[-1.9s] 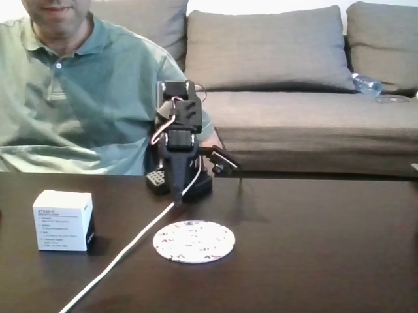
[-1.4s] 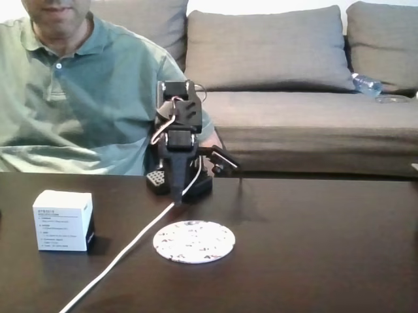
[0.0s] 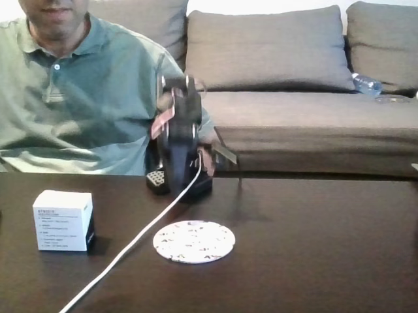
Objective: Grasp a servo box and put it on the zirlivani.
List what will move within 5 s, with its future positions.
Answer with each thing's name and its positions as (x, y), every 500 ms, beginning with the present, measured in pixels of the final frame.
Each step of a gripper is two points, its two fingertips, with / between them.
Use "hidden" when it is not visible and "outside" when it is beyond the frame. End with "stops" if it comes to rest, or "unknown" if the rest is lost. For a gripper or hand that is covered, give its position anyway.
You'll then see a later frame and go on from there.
white servo box: (64, 220) (64, 220) (64, 220) (64, 220) (64, 220) (64, 220) (64, 220) (64, 220) (67, 215) (93, 172) (172, 140)
gripper: (176, 197)/(176, 197) (129, 108)/(129, 108) (84, 144)/(81, 148) (83, 158)/(82, 169) (62, 174)/(50, 190) (69, 182)/(57, 199) (73, 201)/(61, 221) (75, 209)/(64, 230) (75, 217)/(68, 228) (90, 164)/(84, 170) (183, 149)/(191, 153)

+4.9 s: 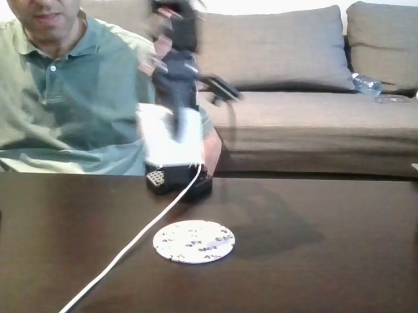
white servo box: (171, 135) (177, 159) (184, 183) (190, 207) (192, 211) stops
gripper: (170, 141)/(177, 142) (189, 183)/(198, 189) (188, 200)/(197, 207) (189, 206)/(197, 212) (188, 203)/(203, 216) (188, 133)/(204, 129) (163, 127)/(163, 126) (154, 193)/(155, 193) (154, 206)/(154, 206) stops

